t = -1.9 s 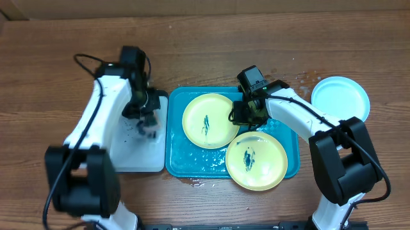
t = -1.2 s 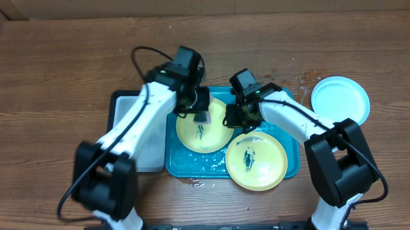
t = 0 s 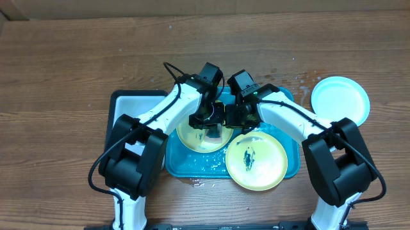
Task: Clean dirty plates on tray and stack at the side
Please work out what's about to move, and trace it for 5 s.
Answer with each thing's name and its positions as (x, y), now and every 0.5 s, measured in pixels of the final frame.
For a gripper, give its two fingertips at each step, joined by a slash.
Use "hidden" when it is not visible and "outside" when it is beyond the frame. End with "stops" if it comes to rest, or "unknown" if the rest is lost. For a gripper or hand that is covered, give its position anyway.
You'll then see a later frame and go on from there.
pink and green sponge: (213, 134) (200, 132) (208, 131) (226, 128) (223, 125) (207, 125) (192, 125) (176, 128) (160, 131) (147, 132) (147, 130)
yellow plate: (204, 125) (209, 122) (213, 120) (218, 118) (217, 118) (214, 119) (212, 120) (211, 119) (210, 117) (209, 113) (219, 104)
robot's left gripper: (215, 127)/(215, 127) (182, 127)/(182, 127) (209, 124)/(209, 124) (232, 122)/(232, 122) (225, 116)/(226, 116) (196, 110)/(196, 110) (197, 121)/(197, 121) (206, 118)/(206, 118) (160, 125)/(161, 125) (146, 123)/(146, 123) (146, 121)/(147, 121)
robot's right gripper: (234, 125)/(234, 125) (236, 123)/(237, 123) (244, 121)/(244, 121) (248, 122)/(248, 122) (245, 124)/(245, 124) (242, 124)/(242, 124) (243, 125)/(243, 125) (244, 125)/(244, 125) (241, 125)/(242, 125) (239, 114)/(239, 114) (266, 119)/(266, 119)

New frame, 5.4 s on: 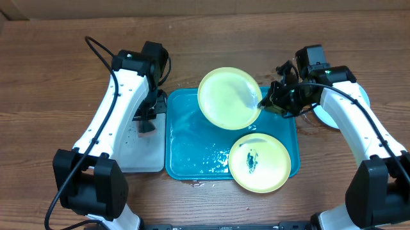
yellow plate: (230, 98) (250, 83) (255, 84) (259, 85) (255, 84) (251, 83) (283, 86) (323, 90) (346, 95) (341, 102) (341, 102)
robot's right gripper: (260, 107)/(260, 107) (282, 91)/(282, 91) (281, 94)/(281, 94) (285, 83)/(285, 83) (283, 77)/(283, 77) (275, 78)/(275, 78) (275, 93)/(275, 93) (351, 103)/(351, 103) (367, 122)/(367, 122) (356, 117)/(366, 132) (322, 86)/(342, 99)

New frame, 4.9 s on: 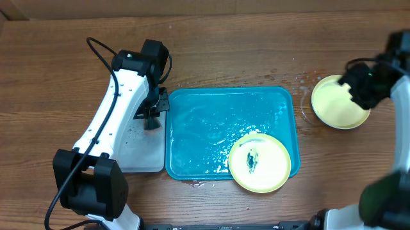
pink and green sponge: (152, 125) (153, 125) (154, 125) (153, 127) (152, 130) (150, 134) (146, 137) (141, 140) (167, 134) (200, 126) (215, 140)
yellow plate: (259, 163) (259, 163) (259, 163) (255, 156) (247, 143) (241, 134) (242, 135) (242, 136) (240, 135) (236, 134) (230, 138)
robot's left gripper: (151, 116)/(151, 116) (151, 116)/(151, 116) (151, 116)/(151, 116) (152, 114)/(152, 114) (152, 112)/(152, 112) (143, 132)/(143, 132) (139, 136)/(139, 136) (139, 135)/(139, 135) (147, 124)/(147, 124) (196, 117)/(196, 117) (212, 133)/(213, 133)
robot's right gripper: (335, 84)/(352, 98) (300, 133)/(319, 141) (278, 171)/(299, 178) (273, 166)/(284, 171) (271, 148)/(271, 148) (270, 145)/(270, 145) (270, 146)/(270, 146) (271, 148)/(271, 148) (270, 146)/(270, 146) (265, 141)/(265, 141) (259, 144)/(259, 145)

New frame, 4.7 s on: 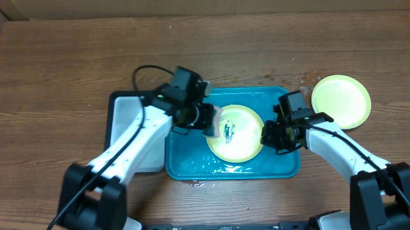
pink and green sponge: (213, 123) (221, 142) (234, 149) (229, 138) (216, 136) (225, 148) (221, 152) (211, 139) (208, 126) (184, 128) (145, 135)
yellow plate: (235, 134) (230, 139) (228, 141) (227, 140) (226, 144) (225, 147) (225, 145) (227, 137) stops
robot's left gripper: (212, 121)/(212, 121) (212, 132)/(212, 132) (237, 143)/(237, 143) (232, 123)/(232, 122) (206, 133)/(206, 133) (229, 147)/(230, 147) (221, 152)/(221, 152) (210, 128)/(210, 128) (218, 123)/(218, 123) (181, 117)/(182, 117) (143, 126)/(143, 126)
robot's right gripper: (264, 142)/(264, 142) (257, 146)/(257, 146) (257, 146)/(257, 146) (257, 148)/(257, 148) (255, 150)/(255, 150) (256, 150)/(256, 150) (256, 151)/(256, 151) (255, 150)/(255, 150) (256, 151)/(256, 151) (255, 148)/(255, 148) (254, 140)/(258, 141)

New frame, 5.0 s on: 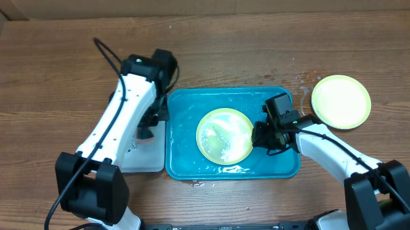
yellow plate: (225, 136) (224, 138) (222, 125) (222, 119) (222, 114) (227, 109) (240, 104) (253, 98) (259, 96) stops
robot's left gripper: (143, 126)/(143, 126) (136, 126)/(136, 126) (143, 120)/(144, 120) (145, 119)/(145, 119) (145, 119)/(145, 119) (137, 120)/(138, 119) (139, 133)/(139, 133) stops
robot's right gripper: (254, 140)/(258, 141) (251, 140)/(251, 140) (251, 129)/(252, 129) (260, 147)/(260, 147) (244, 137)/(244, 137) (267, 111)/(267, 111) (280, 88)/(280, 88) (279, 88)/(280, 88) (278, 85)/(278, 84) stops

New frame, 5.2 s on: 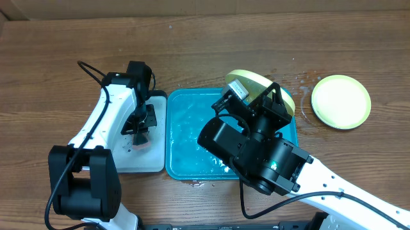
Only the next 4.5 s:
yellow plate: (260, 96) (259, 96) (259, 95) (256, 95) (264, 90) (322, 88) (347, 100) (341, 102) stops
robot's left gripper: (139, 132)/(139, 132) (139, 132)/(139, 132) (140, 135)/(143, 135) (126, 138)/(156, 131) (126, 136)/(156, 129) (128, 133)/(158, 126) (128, 133)/(158, 125) (127, 132)/(158, 124) (126, 104)/(159, 98) (106, 89)/(150, 82)
robot's right gripper: (275, 85)/(275, 85) (275, 84)/(275, 84) (274, 84)/(274, 84) (269, 86)/(269, 86) (299, 102)/(300, 102) (359, 111)/(359, 111) (364, 131)/(364, 131) (355, 116)/(366, 138) (349, 79)/(373, 104) (331, 71)/(365, 85)

